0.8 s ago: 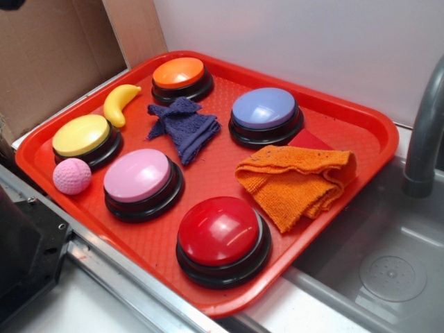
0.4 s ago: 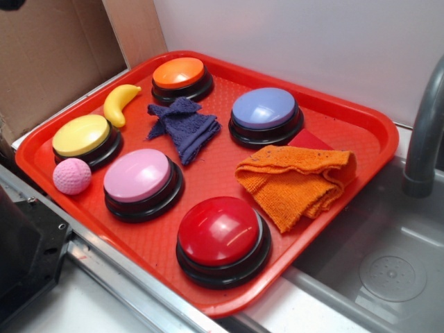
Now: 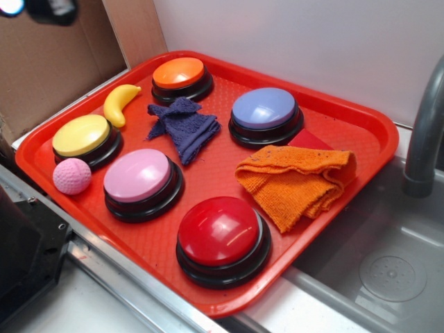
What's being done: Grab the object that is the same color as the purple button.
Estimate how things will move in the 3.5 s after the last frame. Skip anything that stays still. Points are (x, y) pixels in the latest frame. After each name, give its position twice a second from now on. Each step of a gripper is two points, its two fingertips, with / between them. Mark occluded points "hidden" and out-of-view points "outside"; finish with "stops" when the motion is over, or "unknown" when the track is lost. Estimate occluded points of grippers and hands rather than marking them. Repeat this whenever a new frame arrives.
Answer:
dark purple cloth: (184, 128) (184, 128) (184, 128) (184, 128) (184, 129) (180, 124) (167, 81) (144, 33)
robot's right gripper: (23, 16)/(67, 22) (97, 76)/(150, 77) (146, 120)/(195, 121) (164, 141)/(210, 142) (173, 150)/(213, 151) (175, 148)/(196, 149) (162, 103)/(176, 104) (135, 43)/(148, 44)

